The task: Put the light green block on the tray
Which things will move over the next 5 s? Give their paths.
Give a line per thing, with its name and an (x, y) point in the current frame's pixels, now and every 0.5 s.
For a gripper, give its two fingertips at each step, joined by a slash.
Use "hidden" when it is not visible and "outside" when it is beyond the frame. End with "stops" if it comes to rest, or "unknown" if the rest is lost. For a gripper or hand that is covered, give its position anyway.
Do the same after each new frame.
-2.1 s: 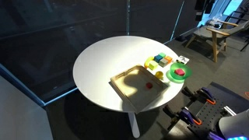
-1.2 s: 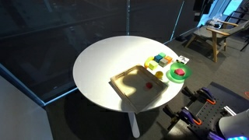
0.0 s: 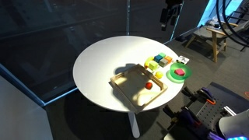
gripper: (173, 26)/(164, 31) (162, 35)/(153, 38) (159, 39)/(150, 43) (161, 42)/(152, 46) (163, 43)/(154, 47) (163, 45)/(154, 48) (163, 45)/(154, 49) (161, 49)/(153, 52) (160, 53)/(153, 57) (158, 56)/(151, 60) (157, 58)/(150, 62)

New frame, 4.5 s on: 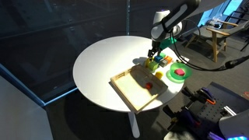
gripper: (158, 56)/(151, 60) (157, 58)/(150, 62) (156, 59)/(150, 63) (157, 61)/(150, 65) (155, 63)/(151, 65) (155, 61)/(151, 64) (156, 58)/(151, 61) (153, 58)/(149, 61) (153, 61)/(149, 64) stops

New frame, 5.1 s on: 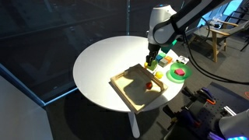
light green block: (152, 65) (147, 68) (142, 72) (137, 75) (135, 80) stops
gripper: (153, 62)/(150, 66) (150, 62)/(147, 66) (144, 65)/(141, 69) (139, 71)/(136, 76) (136, 76)/(132, 80) (136, 76)/(130, 82) (135, 74)/(129, 82) (137, 69)/(130, 77) (140, 62)/(133, 69) (144, 56)/(137, 64) (149, 52)/(140, 59)

